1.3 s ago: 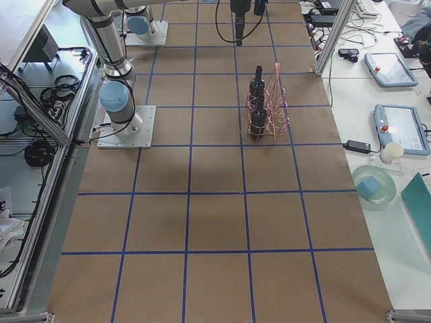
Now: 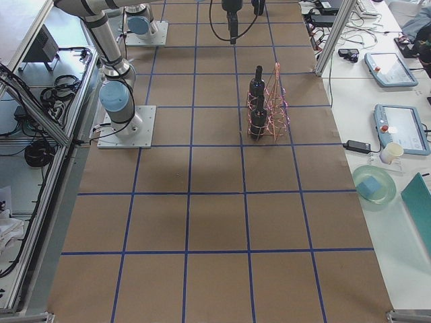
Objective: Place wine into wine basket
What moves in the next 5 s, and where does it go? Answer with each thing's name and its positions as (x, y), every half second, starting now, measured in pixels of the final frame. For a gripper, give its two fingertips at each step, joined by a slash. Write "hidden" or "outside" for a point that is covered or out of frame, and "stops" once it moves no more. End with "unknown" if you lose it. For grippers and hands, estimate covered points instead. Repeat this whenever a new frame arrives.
robot's right gripper: (231, 32)/(233, 45) (231, 31)/(233, 44) (231, 31)/(233, 44) (233, 27)/(235, 41) (235, 24)/(235, 37) (232, 29)/(233, 43) (231, 27)/(231, 40) (230, 27)/(231, 41) (226, 27)/(226, 40) stops

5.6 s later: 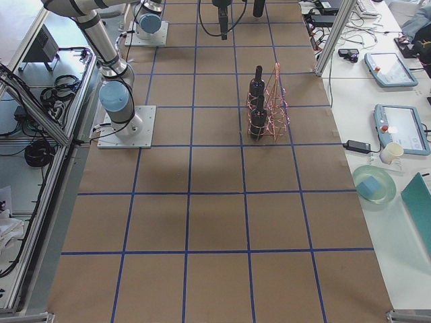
dark wine bottle: (259, 4) (256, 15) (246, 29) (234, 44) (233, 44) stops
robot's left gripper: outside outside (249, 13)/(249, 16) (238, 25)/(238, 28) (237, 25)/(237, 29) (237, 14)/(237, 23) outside/(241, 0) outside outside outside outside
robot's right gripper: (224, 28)/(225, 41) (225, 30)/(226, 43) (224, 32)/(225, 45) (224, 33)/(224, 46) (224, 33)/(224, 46) (227, 36)/(227, 49) (236, 34)/(234, 44) (234, 23)/(230, 33) (234, 9)/(229, 20) (234, 16)/(231, 26) (229, 24)/(229, 33)

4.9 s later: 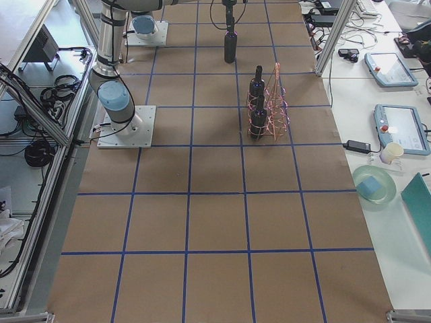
dark wine bottle: (230, 44) (230, 44) (230, 44) (230, 44) (230, 45) (230, 45) (227, 53) (219, 72) (229, 79) (243, 82) (251, 85)
robot's right gripper: (230, 23)/(229, 32) (229, 29)/(229, 32) (229, 29)/(229, 31) (231, 26)/(230, 32) (234, 26)/(234, 31) (234, 27)/(234, 30) (235, 29)/(235, 32) (225, 53)/(225, 57) (225, 70)/(226, 74) (252, 59)/(254, 64) (269, 62)/(271, 67)

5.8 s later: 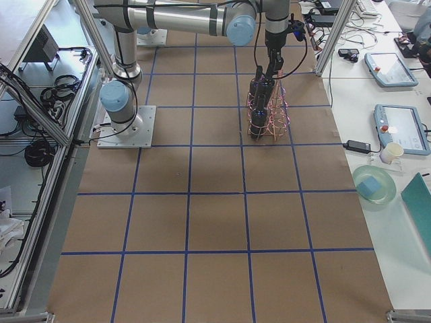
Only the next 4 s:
robot's right gripper: (273, 71)/(275, 76) (271, 82)/(273, 87) (270, 85)/(272, 90) (266, 71)/(271, 83) (248, 51)/(251, 63) (236, 39)/(239, 51) (228, 41)/(230, 53) stops

